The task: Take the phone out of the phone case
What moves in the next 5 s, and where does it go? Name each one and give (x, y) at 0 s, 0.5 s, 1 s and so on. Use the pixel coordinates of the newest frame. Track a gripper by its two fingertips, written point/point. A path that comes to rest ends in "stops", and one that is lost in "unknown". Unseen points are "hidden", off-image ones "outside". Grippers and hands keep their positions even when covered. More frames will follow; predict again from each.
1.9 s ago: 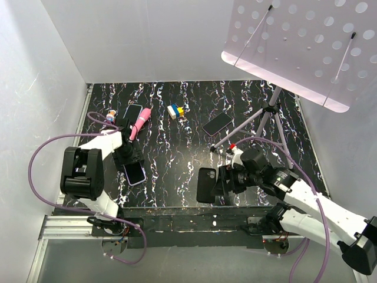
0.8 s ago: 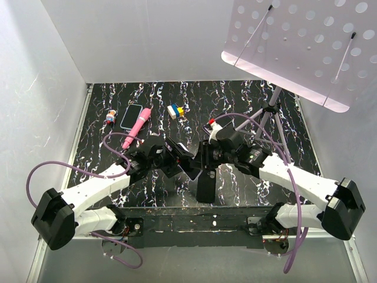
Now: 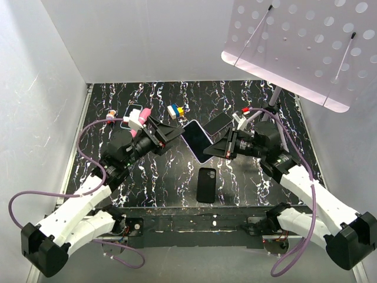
black-screen phone with silver edge: (198, 141) (197, 138) (197, 135) (196, 138) (194, 138) (191, 138) (190, 136) (189, 136) (189, 137) (183, 133) (182, 125)
lavender phone case: (198, 141) (197, 138) (197, 135) (196, 138) (194, 138) (191, 138) (190, 136) (189, 136) (189, 137) (183, 133) (182, 125)
robot's left gripper: (177, 140)/(184, 129) (194, 131)/(195, 126) (200, 126)/(200, 126) (200, 131)/(200, 131) (200, 132)/(200, 131) (199, 135)/(198, 135) (191, 130)/(191, 130) (195, 127)/(195, 127) (194, 129)/(194, 130) (193, 126)/(191, 126) (195, 119)/(194, 118)
robot's right gripper: (204, 151)/(204, 151) (203, 148)/(203, 149) (204, 148)/(204, 148) (209, 163)/(209, 161) (204, 165)/(204, 164) (196, 173)/(196, 173) (195, 161)/(199, 153) (198, 170)/(199, 162) (195, 166)/(195, 166) (186, 165)/(186, 164) (184, 155)/(184, 154)

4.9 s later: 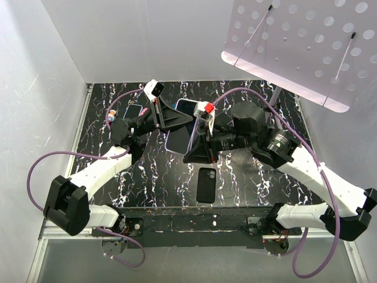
black-screen phone with silver edge: (182, 127) (184, 114) (178, 115) (179, 112) (180, 110) (182, 113) (179, 118) (184, 123) (185, 129) (180, 129) (181, 129)
lavender phone case: (182, 127) (184, 114) (178, 115) (179, 112) (180, 110) (182, 113) (179, 118) (184, 123) (185, 129) (180, 129) (181, 129)
robot's left gripper: (195, 120)/(194, 119) (189, 105)/(188, 104) (181, 106)/(179, 105) (183, 100)/(181, 99) (184, 99)/(182, 98) (185, 101)/(183, 100) (185, 110)/(183, 108) (192, 108)/(191, 106) (193, 119)/(190, 118) (187, 120)/(187, 119) (190, 121)/(190, 120)
robot's right gripper: (183, 157)/(183, 156) (198, 134)/(199, 133) (187, 151)/(194, 145) (178, 135)/(185, 128) (175, 133)/(180, 131) (177, 135)/(178, 134) (176, 144)/(176, 142) (186, 142)/(186, 141) (191, 143)/(192, 143) (196, 159)/(199, 152) (190, 151)/(190, 148)

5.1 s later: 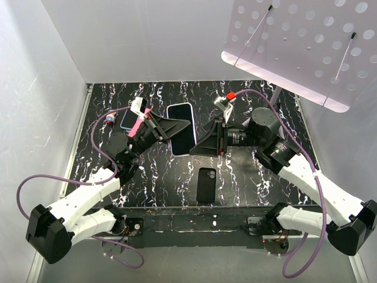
black-screen phone with silver edge: (181, 130) (180, 128) (178, 126) (177, 121) (182, 124) (181, 130) (178, 133) (178, 131) (178, 131) (177, 126) (191, 126)
lavender phone case: (181, 130) (180, 128) (178, 126) (177, 121) (182, 124) (181, 130) (178, 133) (178, 131) (178, 131) (177, 126) (191, 127)
robot's left gripper: (190, 121)/(190, 120) (190, 121)/(190, 120) (196, 120)/(195, 120) (186, 113)/(184, 112) (195, 114)/(194, 113) (185, 122)/(184, 121) (186, 124)/(185, 123) (186, 123)/(185, 122) (185, 122)/(184, 121) (186, 119)/(185, 118) (187, 137)/(187, 133)
robot's right gripper: (189, 151)/(190, 149) (188, 156)/(188, 155) (187, 156)/(187, 154) (181, 144)/(182, 143) (193, 145)/(195, 144) (199, 156)/(203, 154) (191, 148)/(192, 148) (190, 148)/(191, 148) (190, 149)/(192, 148) (182, 143)/(184, 143) (196, 141)/(196, 141)

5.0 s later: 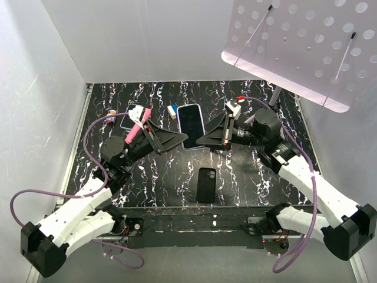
black-screen phone with silver edge: (191, 126) (201, 117) (202, 117) (204, 116) (205, 117) (200, 126) (196, 123) (200, 116) (203, 117) stops
lavender phone case: (191, 127) (201, 118) (202, 118) (204, 117) (205, 118) (186, 153) (184, 180) (186, 184) stops
robot's left gripper: (186, 137)/(187, 134) (191, 141)/(193, 141) (193, 139)/(194, 141) (195, 138)/(196, 139) (198, 131)/(198, 131) (173, 179)/(174, 179) (176, 193)/(177, 192) (177, 196)/(184, 192) (170, 187)/(181, 186) (167, 180)/(179, 181) (164, 170)/(178, 171)
robot's right gripper: (197, 141)/(197, 141) (208, 132)/(208, 132) (208, 133)/(208, 133) (209, 132)/(209, 132) (209, 133)/(209, 133) (207, 139)/(207, 139) (193, 138)/(193, 138) (192, 120)/(192, 120) (198, 120)/(198, 120) (198, 121)/(201, 124) (198, 120)/(205, 126)

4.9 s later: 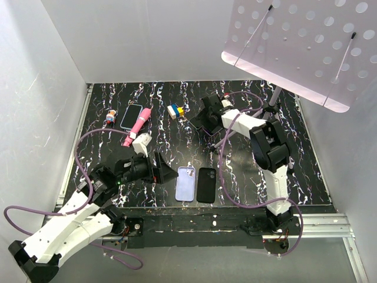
phone in light blue case: (131, 117) (131, 117) (131, 117) (131, 117) (131, 117) (132, 117) (132, 117) (130, 112) (129, 108) (177, 149) (186, 150)
robot's left gripper: (165, 172)/(178, 173) (149, 142)/(166, 134) (116, 116)/(132, 105) (118, 108)/(134, 103) (121, 114)/(138, 111) (125, 118)/(141, 115) (125, 119)/(140, 117) (121, 119)/(134, 118) (121, 111)/(134, 104) (172, 155)/(182, 145) (182, 156)/(190, 144)
robot's right gripper: (198, 120)/(205, 127) (194, 127)/(205, 131) (197, 149)/(206, 150) (198, 153)/(206, 153) (199, 153)/(207, 153) (200, 153)/(208, 154) (200, 154)/(208, 155) (200, 154)/(208, 156) (201, 153)/(209, 156) (179, 163)/(189, 163) (188, 158)/(188, 158)

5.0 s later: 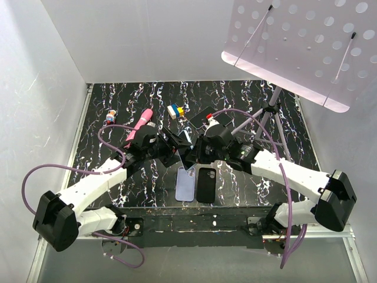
phone in light blue case: (186, 150) (199, 145) (198, 135) (192, 138) (191, 139) (190, 140) (189, 140) (188, 140) (188, 139) (188, 142) (188, 148)
robot's left gripper: (182, 156)/(190, 144) (174, 141)/(185, 130) (188, 134)/(191, 125) (195, 130)/(195, 129) (196, 129)/(196, 129) (196, 132)/(195, 132) (198, 134)/(197, 134) (199, 137)/(198, 137) (194, 131)/(193, 130) (194, 132)/(193, 131) (198, 139)/(197, 138)
robot's right gripper: (187, 158)/(188, 158) (200, 153)/(201, 153) (201, 145)/(201, 145) (194, 147)/(194, 147) (201, 159)/(200, 156) (201, 163)/(201, 162) (199, 167)/(199, 167) (199, 164)/(198, 159) (201, 166)/(200, 161) (197, 163)/(197, 161) (193, 161)/(193, 161)

